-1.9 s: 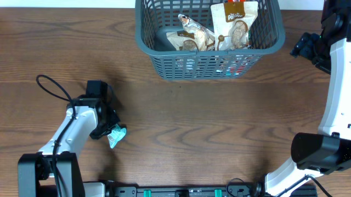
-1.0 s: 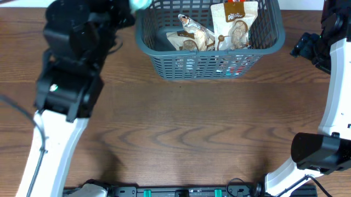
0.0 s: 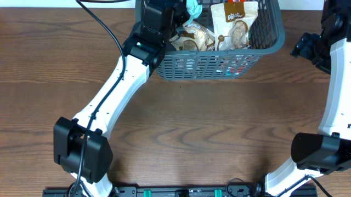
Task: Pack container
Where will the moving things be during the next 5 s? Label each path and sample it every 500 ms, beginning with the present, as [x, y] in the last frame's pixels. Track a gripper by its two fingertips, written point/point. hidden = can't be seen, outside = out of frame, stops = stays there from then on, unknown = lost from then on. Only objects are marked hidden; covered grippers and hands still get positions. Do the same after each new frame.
teal snack packet: [191, 10] [183, 28] [167, 42] stops
robot's left gripper: [178, 1]/[179, 0] [174, 7]/[181, 2] [173, 7]/[181, 1] [120, 14]/[133, 8] [65, 86]/[81, 82] [44, 158]/[61, 154] [37, 179]/[58, 174] [28, 180]/[69, 172] [42, 146]/[86, 146] [56, 127]/[95, 124] [55, 118]/[91, 112]

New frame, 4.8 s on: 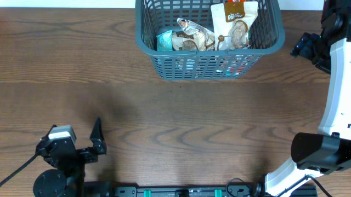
robot's left gripper: [57, 125]/[94, 120] [58, 117]/[93, 111] [64, 115]/[97, 109] [74, 117]/[104, 112] stops
robot's right gripper: [301, 57]/[333, 73] [301, 57]/[333, 73] [301, 57]/[333, 73] [301, 57]/[333, 73] [301, 57]/[333, 73] [301, 57]/[333, 73] [301, 57]/[333, 73] [302, 56]/[333, 72] [325, 18]/outside [311, 37]/[340, 56] [300, 81]/[324, 93]

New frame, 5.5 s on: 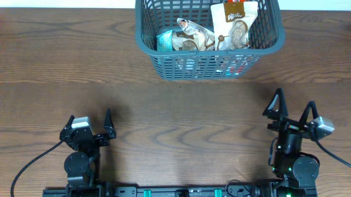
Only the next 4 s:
robot's right gripper: [281, 91]/[307, 100] [266, 97]/[297, 102] [260, 102]/[289, 106] [249, 109]/[279, 110] stops

